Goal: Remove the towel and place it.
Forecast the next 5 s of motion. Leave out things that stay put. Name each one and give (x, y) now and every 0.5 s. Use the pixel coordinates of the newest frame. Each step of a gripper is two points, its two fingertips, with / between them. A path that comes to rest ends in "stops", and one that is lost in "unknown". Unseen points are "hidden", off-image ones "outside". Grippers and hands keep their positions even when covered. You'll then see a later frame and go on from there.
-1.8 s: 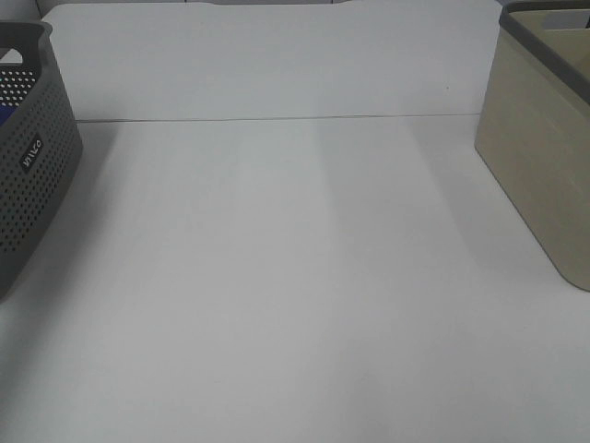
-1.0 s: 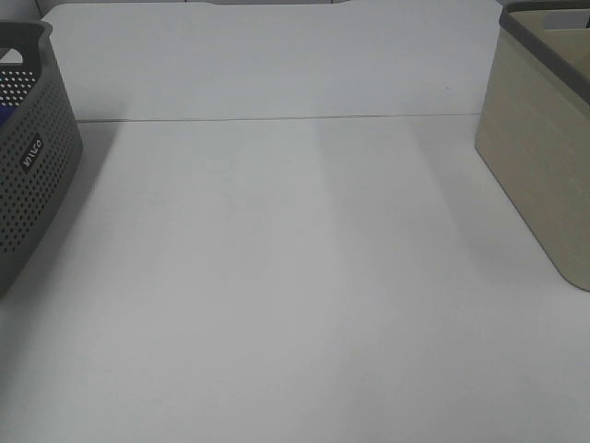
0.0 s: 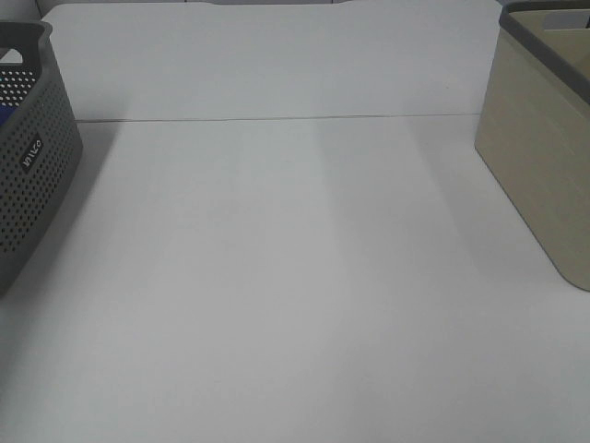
blue towel: (5, 113) (5, 113) (5, 113) (5, 113) (5, 113) (5, 111) (9, 81) (44, 76) (76, 62) (104, 66) (112, 66)
right gripper: outside outside outside outside outside outside outside outside (535, 138)/(537, 131) (420, 19)/(423, 12) (301, 43)/(302, 36)

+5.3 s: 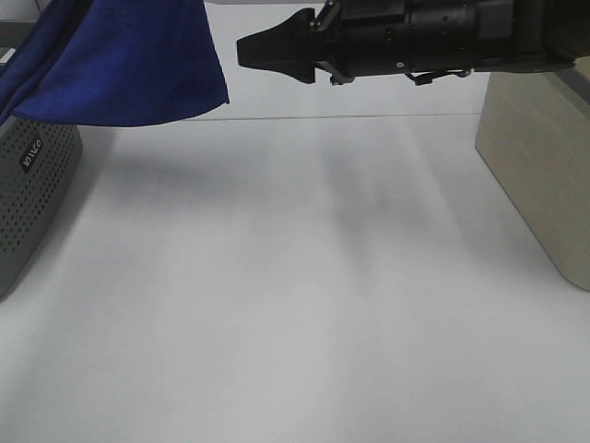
blue towel: (117, 66) (117, 70) (118, 75) (114, 81) (114, 83) (124, 82) (164, 64) (283, 78) (447, 120) (388, 118) (330, 117)
right gripper: (238, 55)/(238, 49) (211, 73)/(219, 66) (192, 89)/(209, 80) (163, 100)/(190, 87) (150, 106)/(178, 95) (170, 130)/(182, 123) (265, 94)/(265, 86) outside outside outside outside

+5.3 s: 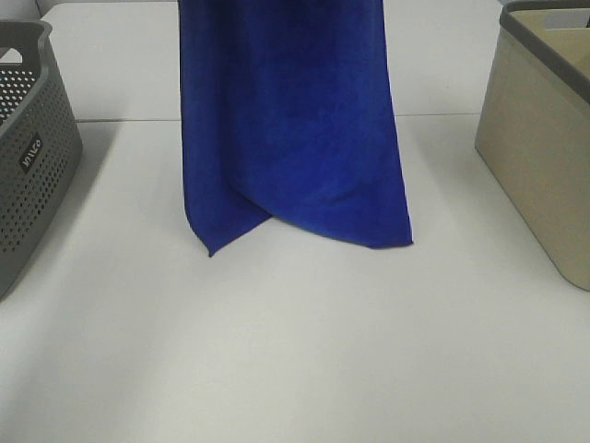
blue towel: (290, 115) (254, 54) (291, 63) (295, 87) (305, 128) (316, 172) (308, 226) (296, 277) (294, 300) (292, 319) (292, 319)
left gripper: outside outside outside outside outside (118, 190)/(126, 184) (62, 298)/(74, 287) (26, 404)/(41, 389) outside outside outside
right gripper: outside outside outside outside outside (468, 165)/(476, 172) (498, 273)/(509, 283) (525, 343)/(538, 355) outside outside outside

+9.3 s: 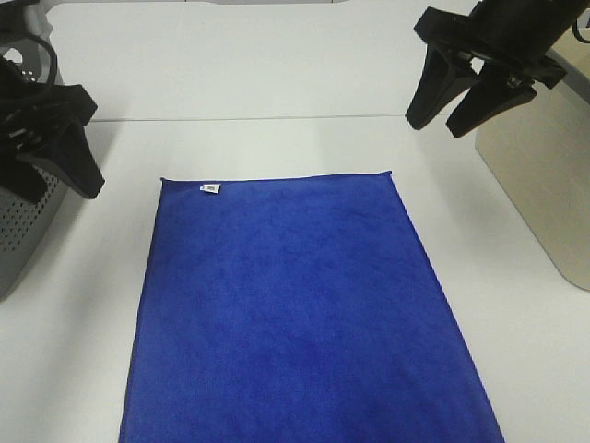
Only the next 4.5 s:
left gripper: (40, 199)/(96, 195) (105, 179)/(153, 175) (139, 162)/(187, 158) (128, 181)/(176, 169) (136, 188)/(182, 175) (142, 202)/(187, 187) (144, 199)/(188, 185) (148, 199)/(190, 185) (167, 197)/(194, 188) (186, 196)/(198, 190)
right gripper: (413, 126)/(454, 135) (389, 118)/(424, 126) (376, 131)/(407, 137) (384, 144)/(416, 147) (381, 168)/(412, 171) (382, 173)/(412, 174) (381, 177)/(411, 178) (380, 180)/(407, 181) (375, 182)/(393, 184) (370, 185)/(379, 187)

